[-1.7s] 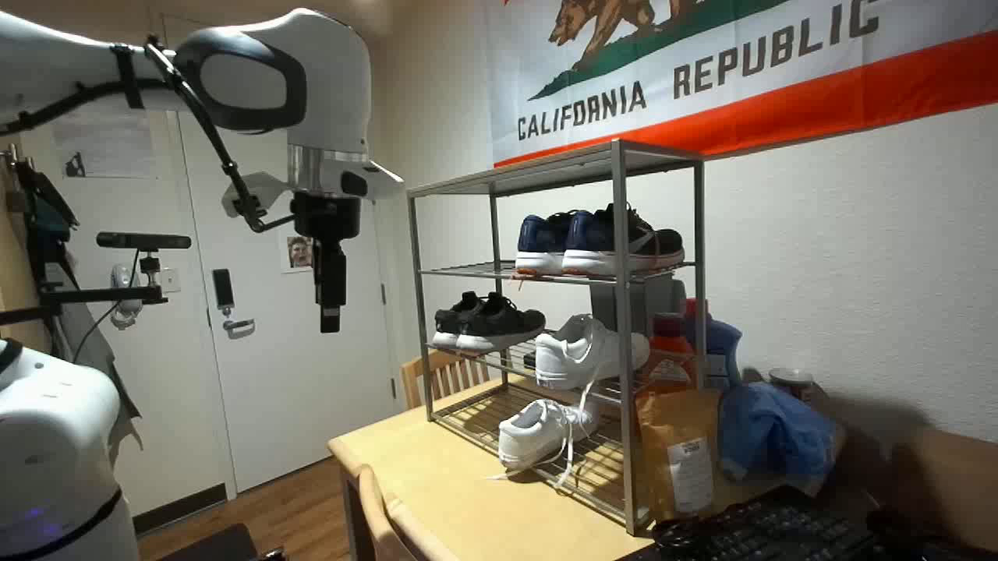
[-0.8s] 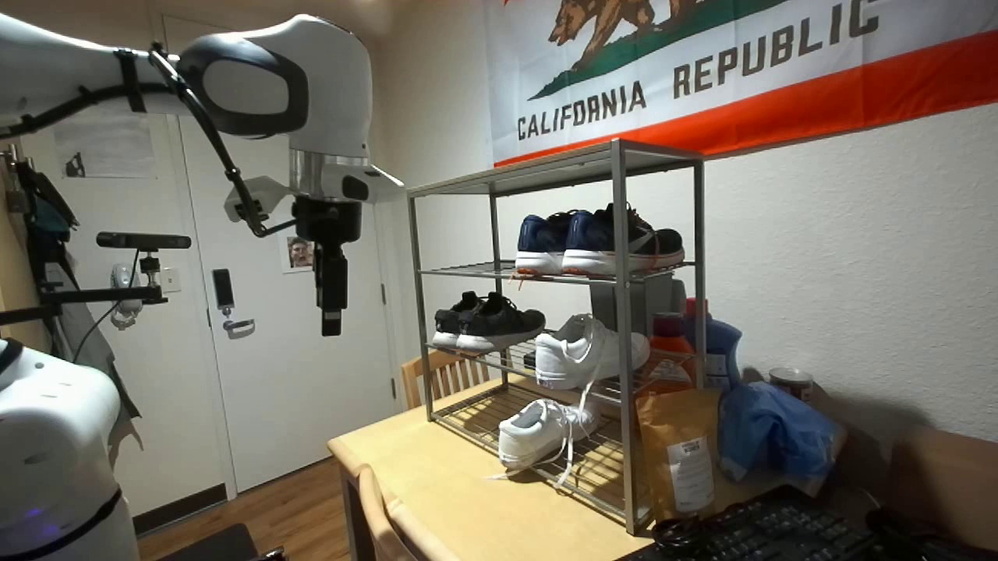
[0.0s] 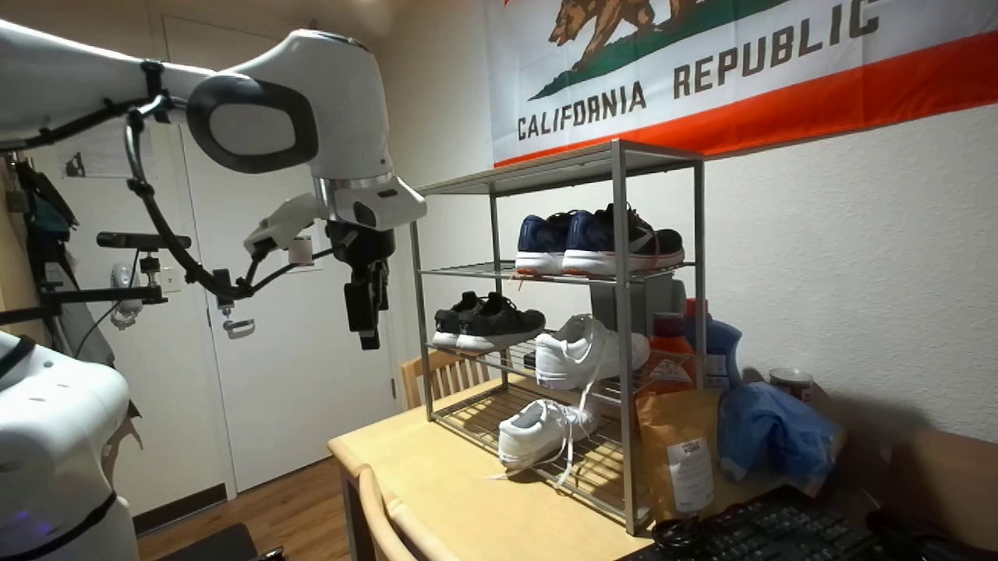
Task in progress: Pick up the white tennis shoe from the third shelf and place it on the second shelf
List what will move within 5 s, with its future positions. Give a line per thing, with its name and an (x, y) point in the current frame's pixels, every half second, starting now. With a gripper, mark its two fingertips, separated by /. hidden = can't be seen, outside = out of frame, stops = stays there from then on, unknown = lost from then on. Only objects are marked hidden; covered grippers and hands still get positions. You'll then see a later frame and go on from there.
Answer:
gripper: (375, 346)/(382, 310) (380, 347)/(392, 308) (406, 369)/(426, 328) (408, 407)/(434, 366) (446, 406)/(473, 366) (474, 447)/(509, 409) (480, 444)/(516, 408) (472, 439)/(504, 406) (473, 443)/(506, 411) (492, 448)/(524, 418) (491, 451)/(520, 421)

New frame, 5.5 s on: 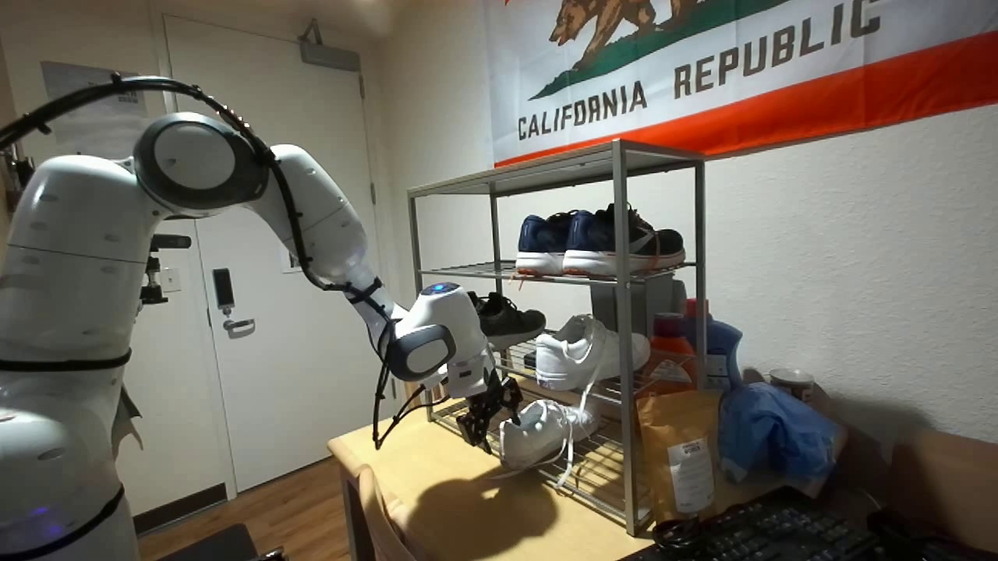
white tennis shoe: (546, 433) (546, 433) (546, 433) (546, 433) (547, 433) (548, 433) (549, 433) (552, 433) (555, 433) (536, 424) (521, 424)
gripper: (490, 451)/(516, 423) (509, 440)/(520, 428) (503, 449)/(526, 428) (511, 446)/(529, 429) (509, 444)/(526, 428) (494, 451)/(523, 424) (506, 457)/(526, 439) (514, 450)/(518, 447) (509, 450)/(513, 447) (479, 440)/(482, 436) (466, 439)/(470, 435)

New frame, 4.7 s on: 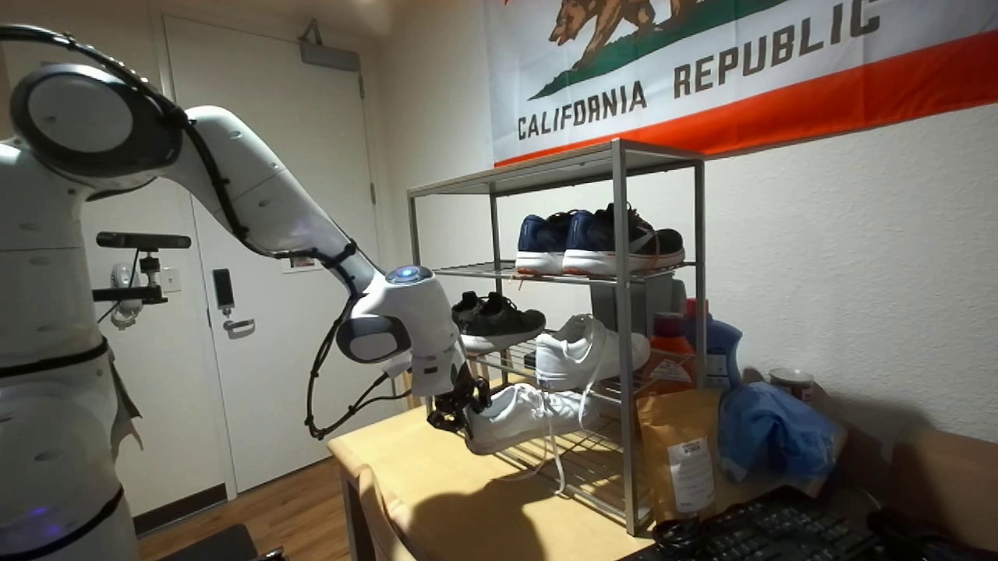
white tennis shoe: (527, 419) (515, 429) (505, 452) (488, 429) (469, 433) (460, 444) (465, 436) (465, 427) (458, 424) (455, 405) (449, 385)
gripper: (471, 436)/(475, 433) (456, 449)/(460, 445) (446, 474)/(450, 470) (432, 450)/(436, 446) (413, 451)/(417, 447) (403, 468)/(407, 464) (412, 457)/(416, 453) (415, 450)/(418, 446) (410, 449)/(413, 444) (411, 432)/(414, 427) (411, 417)/(413, 412)

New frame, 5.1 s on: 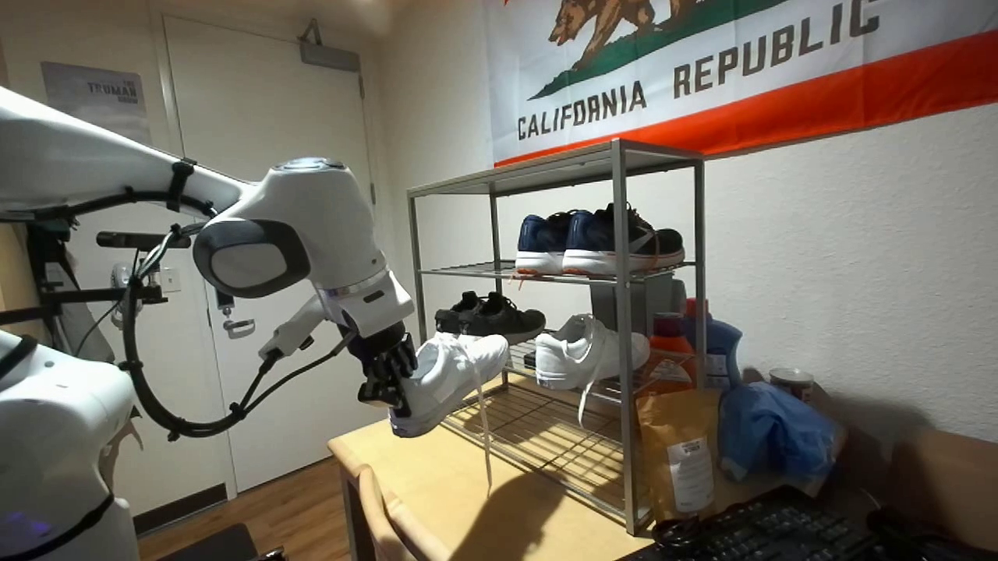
white tennis shoe: (448, 380) (427, 334) (430, 336) (434, 339) (442, 334) (458, 326) (480, 330) (501, 334) (510, 336) (519, 331) (531, 326)
gripper: (407, 414)/(409, 409) (382, 364)/(385, 359) (380, 352)/(383, 348) (385, 376)/(388, 372) (392, 367)/(395, 363) (395, 349)/(399, 344) (411, 352)/(414, 348) (447, 356)/(451, 352) (457, 360)/(460, 357) (460, 350)/(463, 347) (475, 336)/(479, 333)

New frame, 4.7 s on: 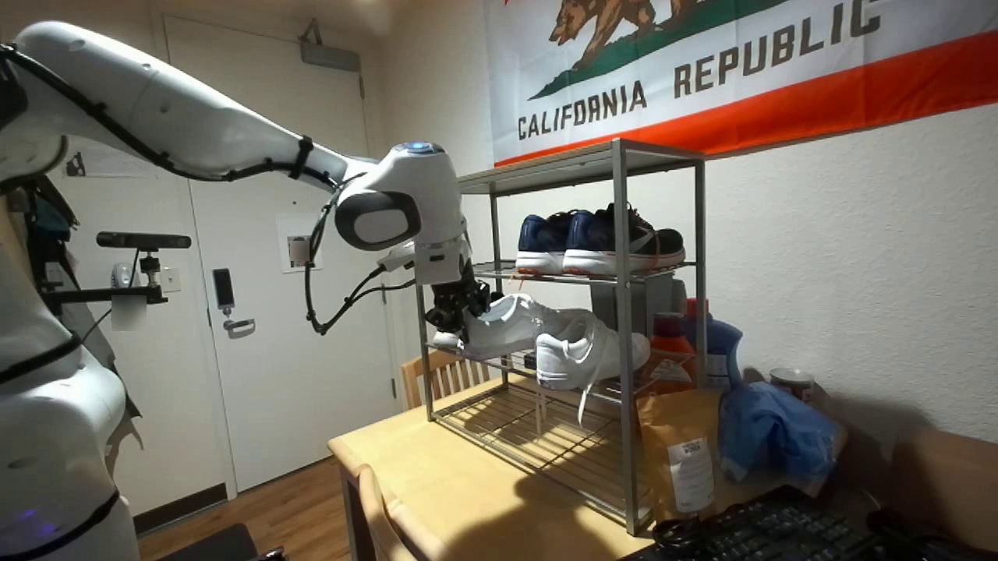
white tennis shoe: (524, 327) (536, 326) (536, 335) (541, 337) (544, 338) (543, 342) (543, 344) (543, 344) (546, 341) stops
gripper: (466, 341)/(470, 338) (481, 334)/(484, 332) (483, 352)/(487, 349) (489, 353)/(492, 351) (493, 352)/(496, 349) (491, 363)/(494, 360) (491, 361)/(495, 359) (491, 361)/(495, 358) (494, 354)/(498, 351) stops

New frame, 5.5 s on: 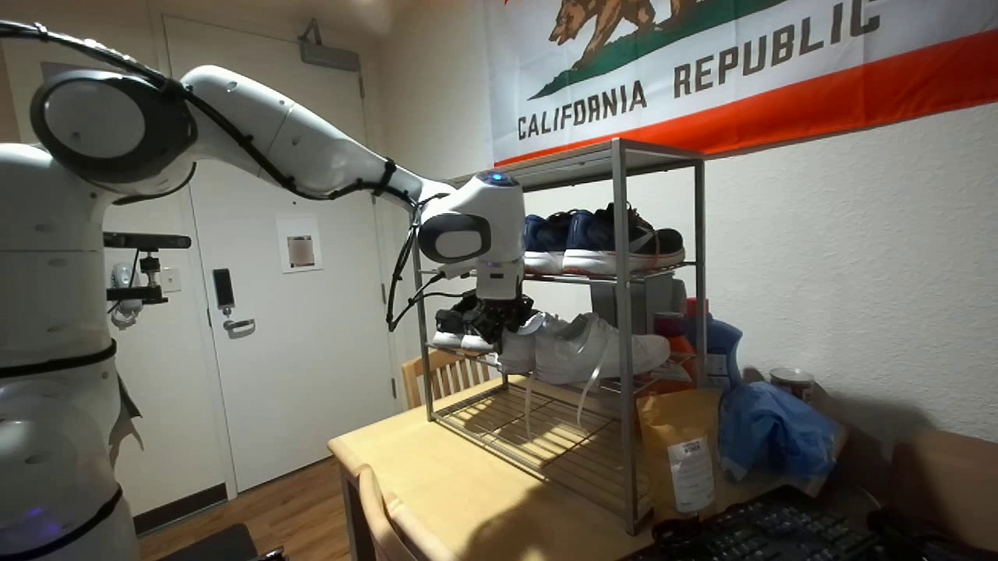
gripper: (500, 353)/(511, 346) (495, 347)/(524, 329) (475, 365)/(509, 340) (453, 366)/(487, 336) (442, 355)/(477, 323) (426, 371)/(462, 338) (436, 376)/(459, 355) (464, 371)/(466, 369) (481, 367)/(482, 366) (486, 365)/(487, 364) (497, 359)/(497, 359)

